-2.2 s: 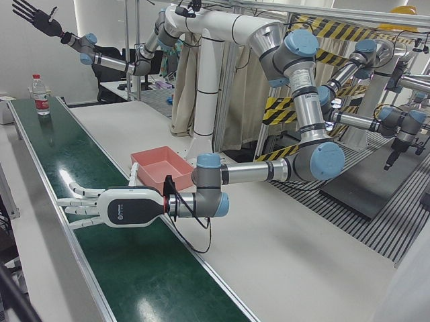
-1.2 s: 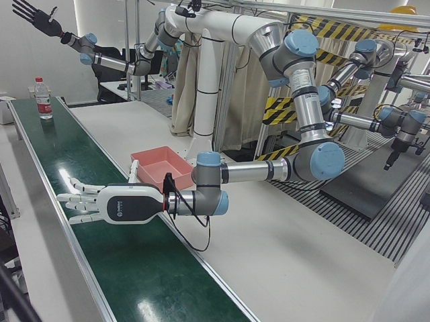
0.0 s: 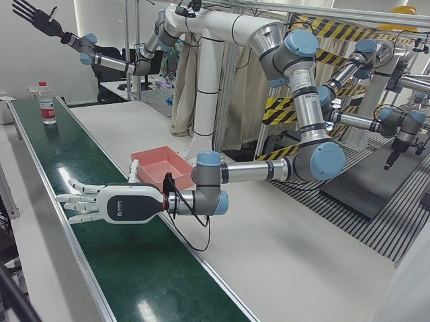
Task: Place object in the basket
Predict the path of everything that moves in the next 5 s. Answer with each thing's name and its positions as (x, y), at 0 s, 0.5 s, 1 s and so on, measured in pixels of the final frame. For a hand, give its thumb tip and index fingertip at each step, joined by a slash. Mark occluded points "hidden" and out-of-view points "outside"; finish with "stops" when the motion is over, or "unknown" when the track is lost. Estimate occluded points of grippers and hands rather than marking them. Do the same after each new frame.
clear plastic bottle with red cap and label: (46, 104) (48, 106) (50, 108) (51, 110) (53, 112) (55, 115) (56, 117) (58, 119) (60, 122) (62, 124) (64, 127)
right robot hand: (136, 161)/(71, 180) (136, 161)/(71, 180) (136, 162)/(72, 181) (136, 164)/(73, 185) (137, 166)/(75, 192) (137, 166)/(74, 192) (137, 166)/(72, 190) (136, 166)/(71, 188) stops

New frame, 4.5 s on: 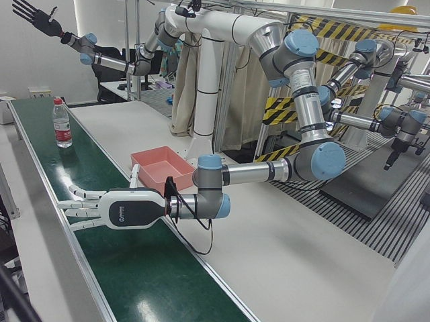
clear plastic bottle with red cap and label: (62, 124) (64, 127) (65, 130) (67, 132) (70, 135) (72, 138) (74, 142) (77, 145) (79, 148) (82, 152) (85, 156)
right robot hand: (137, 165)/(71, 187) (137, 165)/(71, 186) (137, 164)/(71, 186) (137, 164)/(72, 185) (137, 164)/(72, 185) (137, 164)/(72, 185) (136, 164)/(73, 185) (135, 164)/(71, 183) (134, 164)/(70, 181) (132, 164)/(68, 179) (127, 155)/(66, 167)

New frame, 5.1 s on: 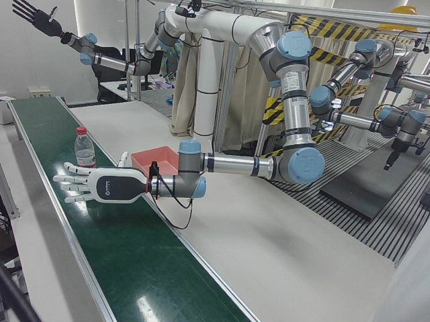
clear plastic bottle with red cap and label: (85, 157) (88, 161) (92, 165) (95, 169) (98, 167) (102, 160) (106, 152) (117, 143) (133, 132) (147, 124) (155, 124)
right robot hand: (126, 153)/(66, 164) (123, 150)/(65, 160) (122, 149)/(65, 159) (121, 150)/(64, 161) (121, 147)/(66, 158) (123, 141)/(73, 150) (124, 135)/(79, 142) (130, 127)/(92, 132) (138, 117)/(109, 122) (147, 111)/(125, 114) (156, 112)/(134, 116)

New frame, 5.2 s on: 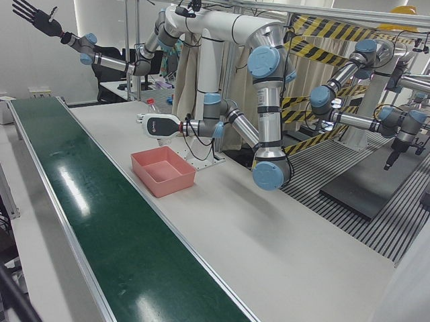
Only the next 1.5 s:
clear plastic bottle with red cap and label: (159, 124) (154, 146) (150, 163) (148, 166)
right robot hand: (160, 113)/(138, 116) (166, 110)/(137, 116) stops

